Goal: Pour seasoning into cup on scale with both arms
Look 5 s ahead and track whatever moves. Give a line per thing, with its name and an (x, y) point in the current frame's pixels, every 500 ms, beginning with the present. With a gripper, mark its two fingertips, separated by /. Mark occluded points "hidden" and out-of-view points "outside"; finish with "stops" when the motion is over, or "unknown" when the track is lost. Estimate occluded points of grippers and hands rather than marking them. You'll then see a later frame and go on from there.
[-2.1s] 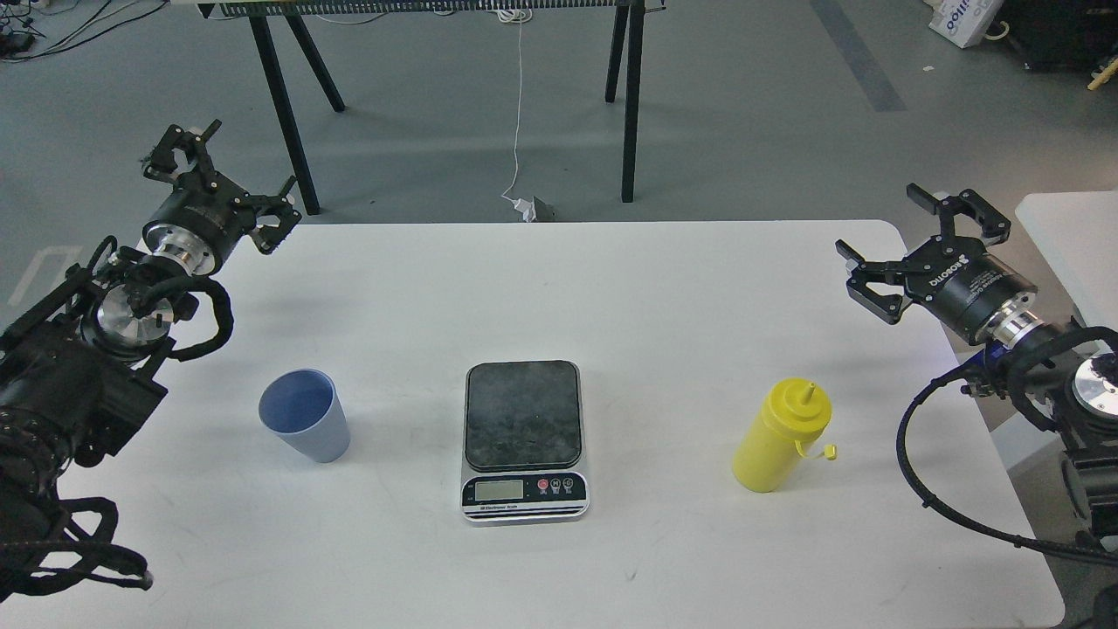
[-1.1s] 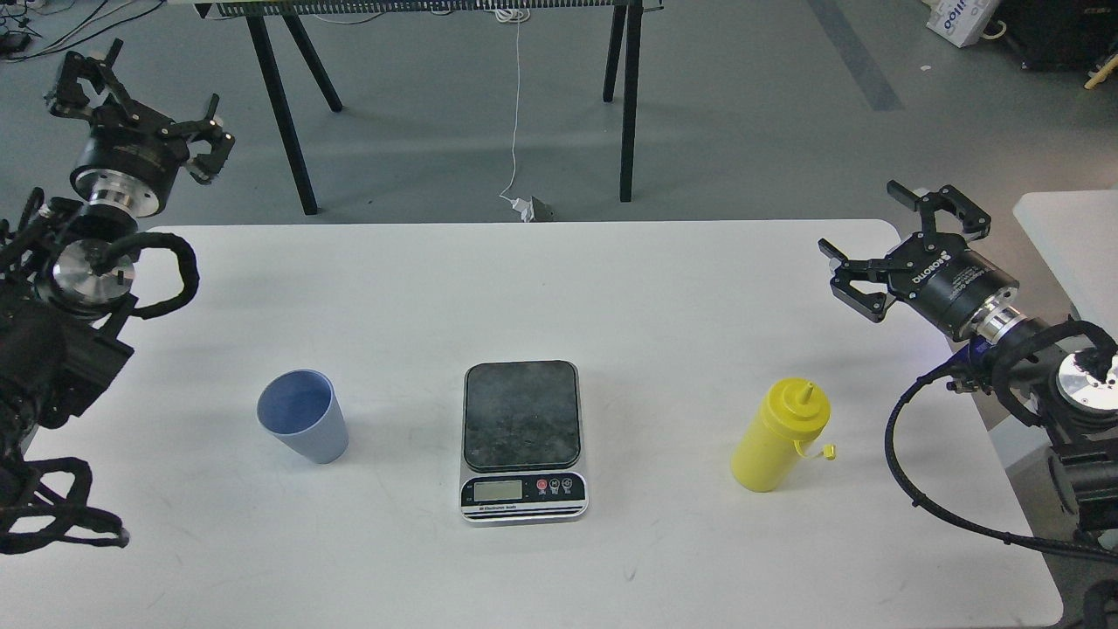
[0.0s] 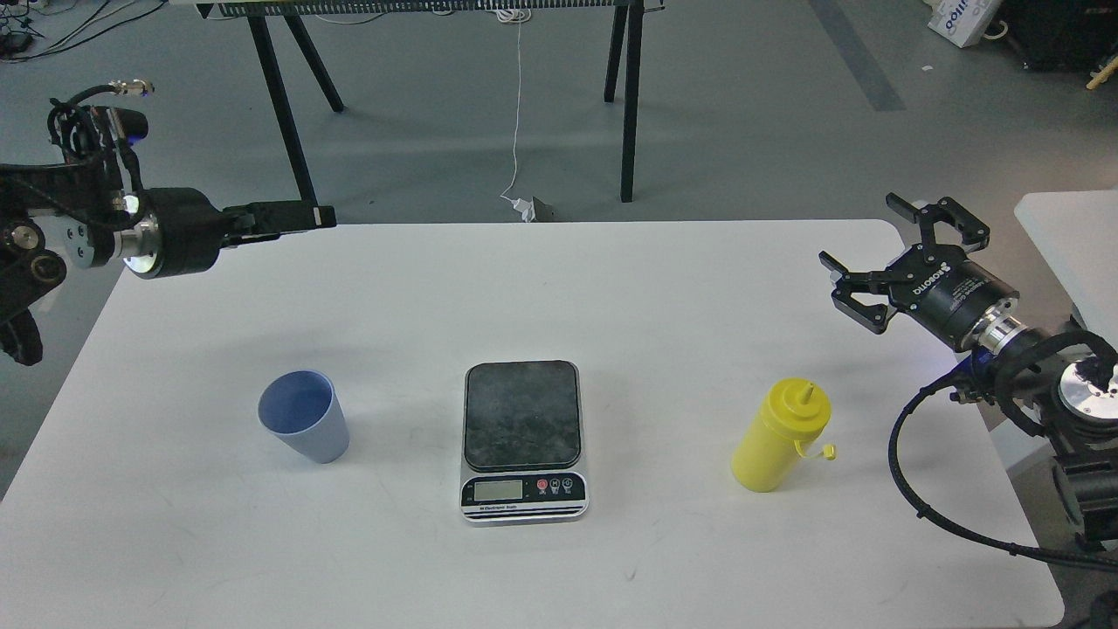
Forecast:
robot's left gripper: (337, 220)/(283, 230) (216, 24)/(184, 74) outside outside outside outside (407, 142)/(352, 137) (343, 298)/(290, 276) (324, 367)/(274, 340) (314, 390)/(264, 362) (307, 421)/(257, 393)
robot's right gripper: (890, 198)/(828, 249) (894, 214)/(832, 264) (893, 213)/(831, 263) (895, 212)/(833, 262) (893, 212)/(830, 262) (897, 216)/(834, 265) (896, 225)/(834, 274) (895, 227)/(833, 276) (894, 234)/(832, 283) stops

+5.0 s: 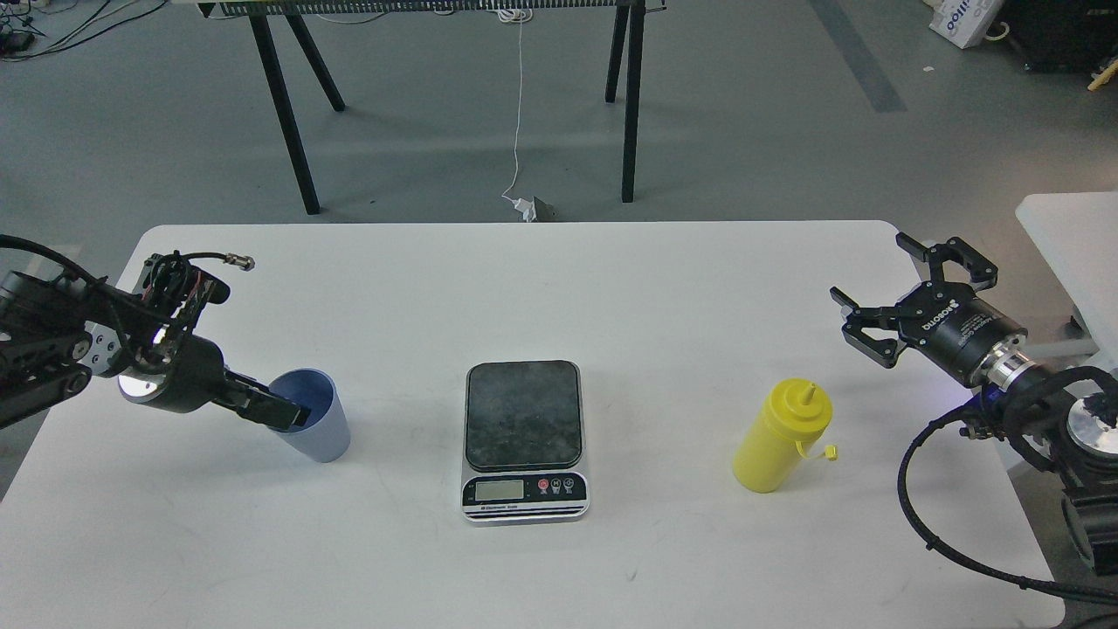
blue cup: (306, 416) (307, 414) (307, 418) (323, 397) (399, 386) (501, 393) (498, 386) (500, 382) (512, 376) stops
robot's left gripper: (307, 421)/(257, 392) (332, 404)/(288, 381) (313, 411)/(311, 410) (308, 385)/(308, 385) (377, 227)/(377, 227) (525, 372)/(525, 372) (482, 369)/(482, 369) (504, 380)/(475, 348) (493, 332)/(451, 296) outside outside
robot's right gripper: (900, 237)/(839, 285) (902, 242)/(841, 291) (903, 247)/(842, 295) (904, 249)/(843, 296) (906, 249)/(844, 296) (914, 245)/(852, 292) (915, 250)/(853, 297) (917, 252)/(854, 299) (910, 254)/(849, 301) (923, 126)/(872, 202) outside

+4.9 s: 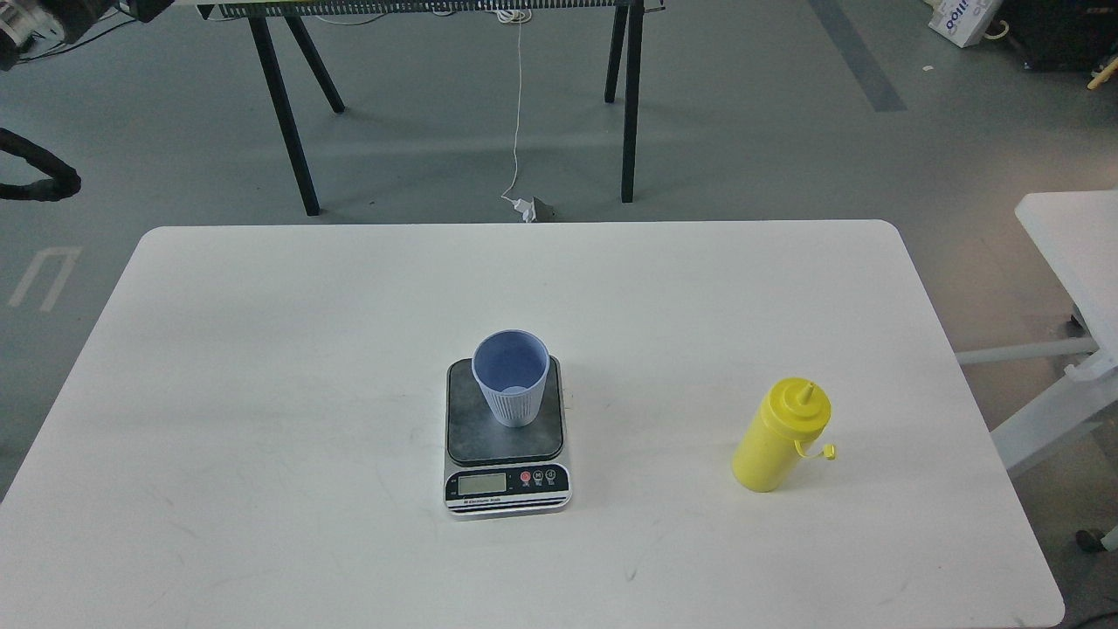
yellow squeeze bottle: (781, 435) (781, 435) (781, 435) (781, 435) (781, 435) (781, 426) (772, 376) (777, 120) (655, 95) (578, 193) (574, 235)
robot's left gripper: outside outside outside outside outside/(232, 3) outside/(227, 22) outside/(225, 26) outside/(221, 14) outside/(208, 15) outside/(208, 31) outside/(206, 37)
robot's right gripper: outside (1033, 391)/(966, 412) (920, 437)/(866, 479) (848, 432)/(799, 479) (814, 428)/(768, 478) (787, 425)/(752, 462) (740, 392)/(739, 394) (778, 79)/(777, 82) (663, 58)/(664, 61) (583, 152)/(585, 154) (580, 197)/(582, 198)

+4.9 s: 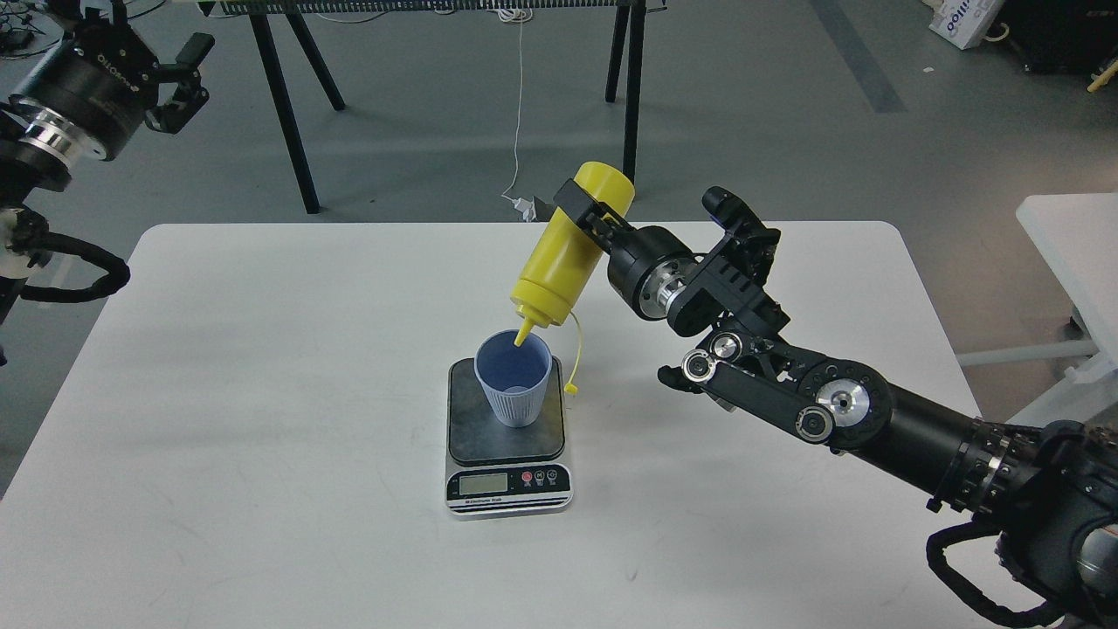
yellow squeeze bottle: (571, 248) (596, 133) (620, 26) (914, 183) (862, 335) (830, 391) (811, 398) (786, 397) stops
robot's left gripper: outside/(206, 36) outside/(206, 43) outside/(158, 54) outside/(103, 69) outside/(111, 73) outside/(109, 76) outside/(101, 73) outside/(94, 72) outside/(107, 77) (94, 1)/(152, 84) (100, 20)/(157, 101)
robot's right gripper: (578, 195)/(580, 197) (581, 192)/(583, 193) outside (874, 89)/(868, 92) (812, 342)/(807, 343) (804, 388)/(783, 393) (800, 393)/(748, 410) (807, 391)/(749, 410) (814, 408)/(755, 429) (922, 415)/(857, 461) (1020, 216)/(946, 277)

